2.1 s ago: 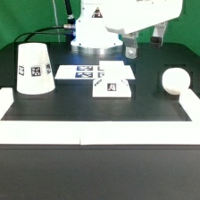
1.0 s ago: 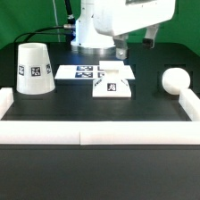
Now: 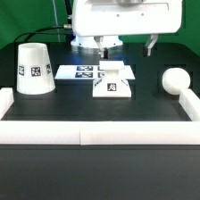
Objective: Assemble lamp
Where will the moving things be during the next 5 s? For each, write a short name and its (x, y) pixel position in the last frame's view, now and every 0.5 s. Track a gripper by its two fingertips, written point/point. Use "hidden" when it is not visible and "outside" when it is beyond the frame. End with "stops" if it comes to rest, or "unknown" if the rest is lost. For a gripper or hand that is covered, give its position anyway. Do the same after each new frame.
white lamp base: (112, 81) (112, 81) (112, 81) (112, 81) (112, 81) (113, 81) (118, 86) (125, 92) (142, 101) (162, 110) (174, 114)
gripper: (107, 58)/(141, 56) (97, 61)/(130, 59) (93, 63)/(126, 62) (93, 67)/(124, 66) (98, 69)/(126, 68) (100, 69)/(124, 68) (103, 72)/(127, 70) (111, 80)/(137, 78) (129, 88)/(157, 86) (148, 97)/(178, 94) (159, 100)/(191, 99)

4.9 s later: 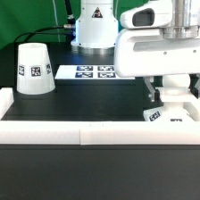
gripper: (159, 101)/(191, 99) (154, 98)/(193, 96) (151, 80)/(189, 77) (166, 68)/outside (165, 70)/(198, 67) (164, 73)/(196, 70) (163, 72)/(194, 70) (163, 71)/(193, 70) (163, 73)/(193, 72) (162, 78)/(191, 77) (158, 84)/(188, 83)

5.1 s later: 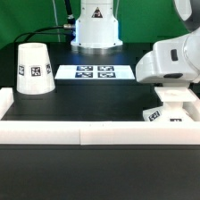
white lamp bulb: (176, 81) (175, 80) (171, 75) (170, 70) (163, 61) (152, 49) (145, 56) (145, 46) (144, 38) (145, 37) (149, 39)
gripper: (158, 84)/(187, 84) (160, 85)/(184, 85) (155, 80)/(179, 76) (152, 69)/(177, 63) (147, 75)/(172, 67) (136, 49)/(163, 44) (132, 61)/(157, 56) (132, 57)/(157, 54) (132, 36)/(158, 35) (132, 39)/(159, 39) (136, 36)/(162, 37)

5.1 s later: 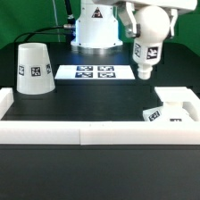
white lamp bulb: (150, 39) (177, 38) (177, 44) (179, 49) (181, 55) (180, 60) (179, 65) (176, 65) stops
gripper: (137, 36)/(163, 38) (163, 34)/(189, 37) (164, 40)/(189, 42) (167, 48)/(192, 49) (169, 52)/(193, 53) (169, 57)/(193, 57) (169, 62)/(192, 63) (166, 63)/(189, 63) (165, 56)/(193, 56) (163, 51)/(191, 51) (167, 54)/(196, 50)

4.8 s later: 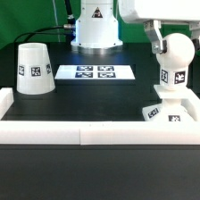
gripper: (163, 52)/(192, 51) (166, 56)/(195, 50) (162, 58)/(191, 52) (161, 59)/(192, 53) (159, 58)/(197, 54) (163, 58)/(194, 54) (162, 58)/(196, 54) (158, 58)/(195, 56) (162, 57)/(196, 57) (156, 58)/outside (156, 59)/(198, 54)

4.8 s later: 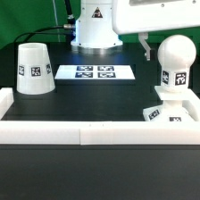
gripper: (155, 59)/(198, 55) (161, 59)/(197, 53) (167, 60)/(189, 53) (173, 60)/(180, 54) (173, 60)/(178, 55) (169, 60)/(186, 55) (162, 58)/(192, 55) (157, 58)/(194, 56) (158, 60)/(195, 59) (160, 59)/(192, 60) (167, 60)/(193, 63)

